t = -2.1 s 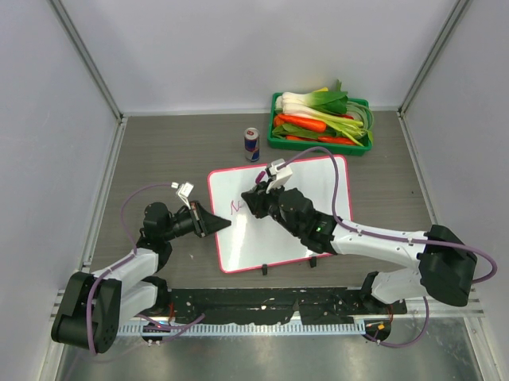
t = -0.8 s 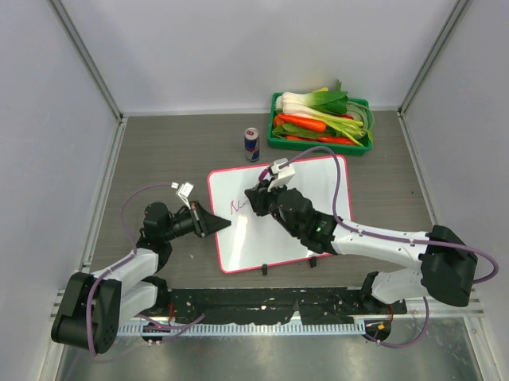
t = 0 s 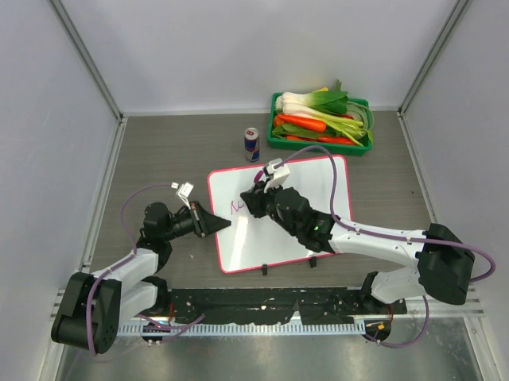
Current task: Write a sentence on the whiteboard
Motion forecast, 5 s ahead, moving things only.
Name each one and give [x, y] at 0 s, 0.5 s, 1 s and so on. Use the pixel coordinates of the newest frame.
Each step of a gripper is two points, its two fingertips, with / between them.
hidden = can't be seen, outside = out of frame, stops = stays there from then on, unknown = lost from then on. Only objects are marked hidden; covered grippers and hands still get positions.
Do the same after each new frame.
marker with magenta cap: [251, 188] [252, 190] [255, 192] [260, 189] [260, 188] [259, 187] [260, 189] [260, 190] stops
robot's right gripper: [244, 193]/[247, 192] [245, 196]/[247, 195] [248, 197]/[251, 196] [252, 192]/[255, 191] [252, 192]/[255, 191] [252, 190]/[254, 189] [252, 191]/[255, 190] [253, 195]/[256, 194] [255, 192]/[258, 192] [255, 189]/[258, 188] [257, 193]/[260, 192]

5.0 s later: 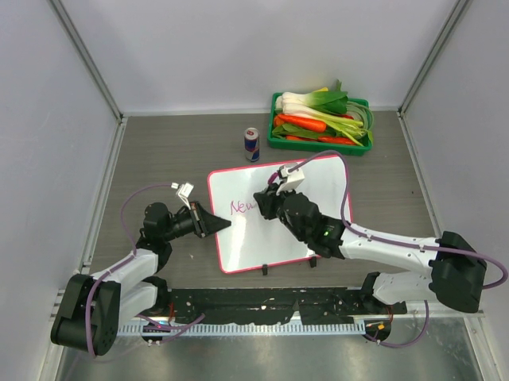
marker with magenta cap: [264, 190] [266, 189] [266, 187] [274, 183] [280, 185] [282, 186] [281, 187] [278, 190] [281, 190] [283, 188] [284, 183]
robot's right gripper: [257, 194]/[260, 193] [260, 194]/[263, 193] [260, 189]/[263, 189] [265, 186]/[268, 185] [274, 189]/[276, 188] [276, 189]/[279, 188] [274, 189]/[277, 189] [271, 193]/[274, 193] [273, 194]/[276, 193] [274, 192]/[277, 192] [277, 184]/[280, 183]

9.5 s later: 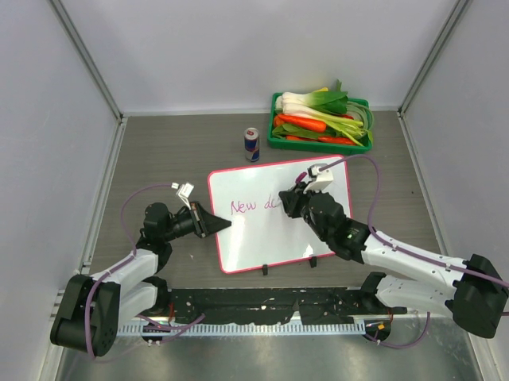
marker with magenta cap: [290, 189] [292, 186] [293, 182] [293, 182] [293, 185] [295, 188] [295, 185] [295, 183] [298, 182] stops
robot's right gripper: [283, 192]/[285, 192] [282, 186]/[285, 186] [283, 184]/[285, 184] [286, 187]/[289, 187] [286, 187]/[289, 187] [286, 192]/[288, 191] [289, 191]/[292, 191] [286, 185]/[289, 185] [287, 185]/[290, 184] stops

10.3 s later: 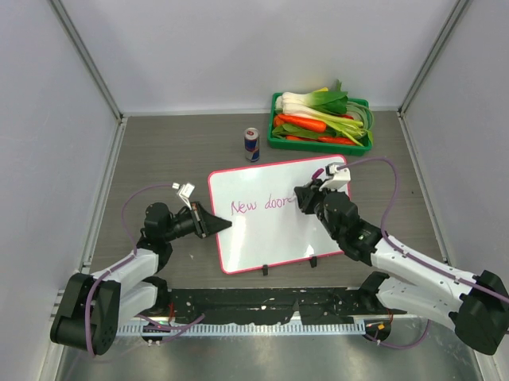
marker with magenta cap: [305, 185] [308, 187] [304, 187] [311, 182] [324, 179] [328, 184] [331, 186] [330, 186] [327, 185] [324, 184] [321, 183]
robot's right gripper: [298, 188]/[301, 188] [300, 190]/[303, 190] [296, 190]/[298, 190] [301, 183]/[304, 183] [314, 180]/[316, 181] [318, 185]/[320, 185] [321, 186]/[324, 186] [320, 188]/[323, 188] [318, 188]/[321, 188] [315, 187]/[318, 187] [310, 185]/[313, 185]

